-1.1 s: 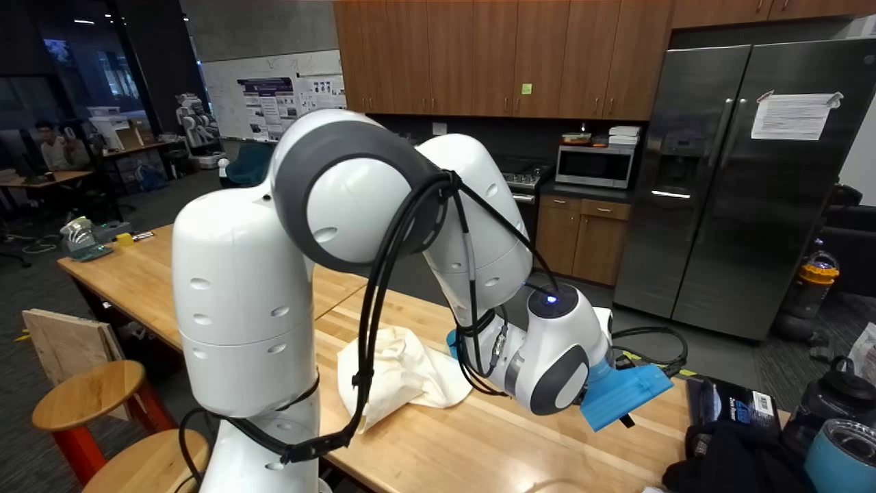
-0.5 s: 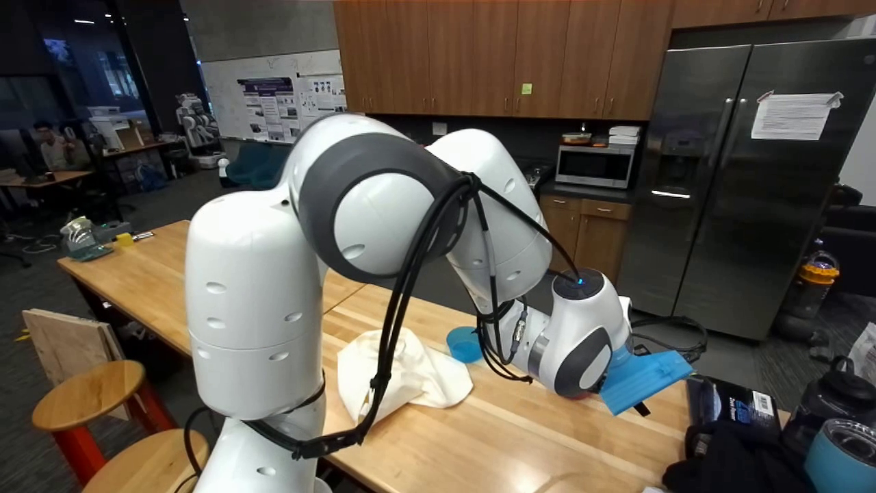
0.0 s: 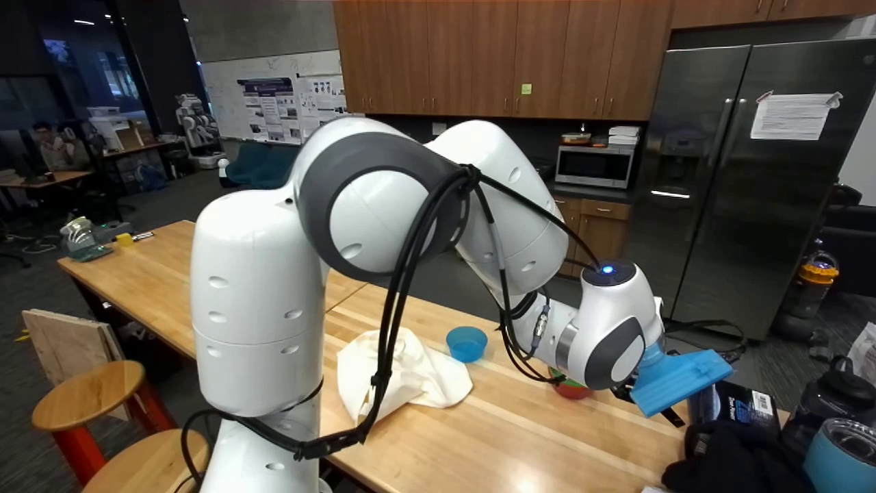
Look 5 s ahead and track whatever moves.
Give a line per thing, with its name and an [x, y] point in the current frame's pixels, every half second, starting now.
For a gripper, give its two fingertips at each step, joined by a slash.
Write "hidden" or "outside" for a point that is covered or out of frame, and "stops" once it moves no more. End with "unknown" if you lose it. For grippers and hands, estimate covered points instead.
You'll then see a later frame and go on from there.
gripper: [662, 398]/[651, 404] [641, 380]/[631, 386] [626, 379]/[617, 384] [624, 385]/[615, 391] [624, 381]/[617, 388] [633, 373]/[627, 381] [636, 366]/[630, 374] [630, 346]/[625, 354] [624, 321]/[619, 330] [623, 329]/[617, 338] [616, 351]/[608, 360]

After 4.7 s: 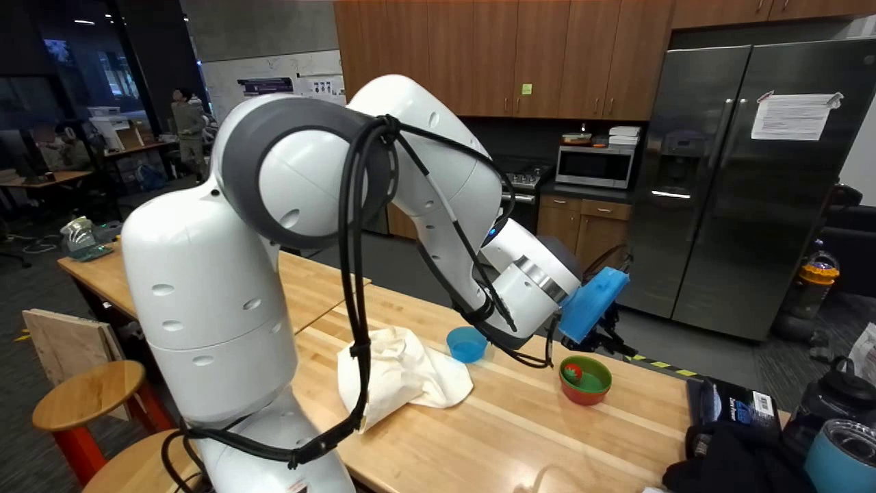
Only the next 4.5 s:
gripper: [620, 340]/[613, 349] [611, 358]/[602, 366] [601, 377]/[591, 384] [592, 395]/[581, 401] [586, 416]/[574, 419] [580, 428]/[568, 430] [574, 471]/[561, 471] [586, 474]/[563, 474] [605, 450]/[560, 455] [592, 395]/[550, 411]

